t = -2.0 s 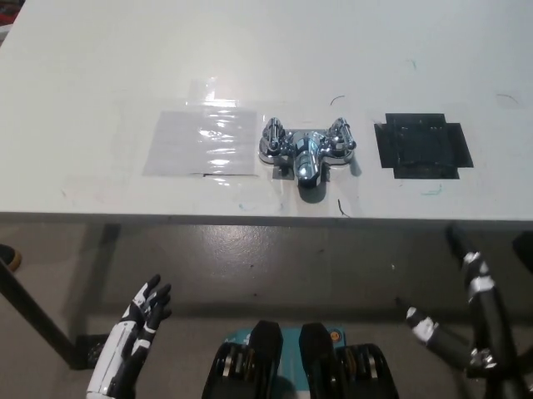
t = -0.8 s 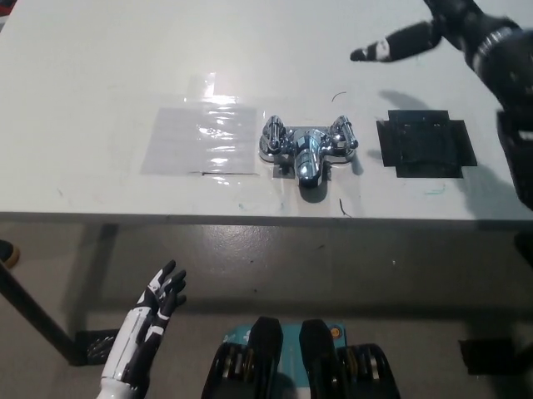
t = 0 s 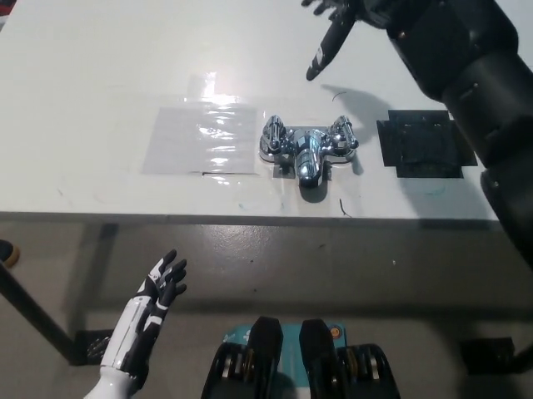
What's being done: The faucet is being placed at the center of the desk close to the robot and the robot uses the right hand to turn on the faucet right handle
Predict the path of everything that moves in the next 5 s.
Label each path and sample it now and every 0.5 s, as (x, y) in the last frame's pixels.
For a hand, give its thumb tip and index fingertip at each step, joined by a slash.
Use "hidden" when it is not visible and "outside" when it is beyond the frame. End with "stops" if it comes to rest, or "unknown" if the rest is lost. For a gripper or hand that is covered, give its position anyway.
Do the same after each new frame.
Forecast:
left robot hand: (172, 283)/(174, 251) (172, 278)/(176, 247) (172, 277)/(176, 245) (172, 274)/(177, 243) (172, 273)/(177, 241) (172, 272)/(177, 239) (172, 271)/(177, 239) (172, 266)/(177, 234) (172, 263)/(177, 230) (172, 258)/(177, 224) (172, 254)/(177, 220)
right robot hand: (309, 78)/(302, 4) (321, 106)/(314, 40) (326, 132)/(316, 71) (341, 137)/(336, 75) (340, 136)/(339, 71) (341, 138)/(341, 80) (344, 147)/(349, 105) (341, 135)/(355, 93) (341, 124)/(356, 76) (359, 139)/(370, 101) (390, 140)/(398, 106)

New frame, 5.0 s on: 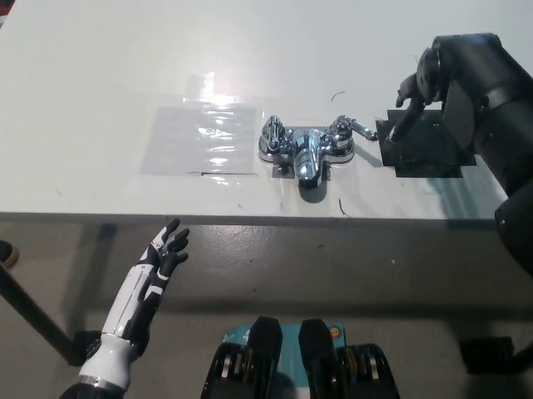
left robot hand: (172, 254)/(177, 220) (172, 253)/(177, 220) (173, 253)/(178, 220) (177, 252)/(179, 219) (179, 249)/(180, 220) (182, 243)/(182, 215) (187, 229)/(186, 201) (186, 223)/(187, 193) (182, 237)/(183, 204) (178, 267)/(177, 235) (174, 279)/(173, 248)
right robot hand: (390, 140)/(398, 106) (403, 175)/(409, 127) (404, 112)/(418, 45) outside (446, 83)/(503, 0) (440, 130)/(493, 27) (415, 173)/(492, 39) (390, 263)/(447, 169) (388, 278)/(439, 199) (387, 308)/(431, 233) (388, 319)/(427, 250)

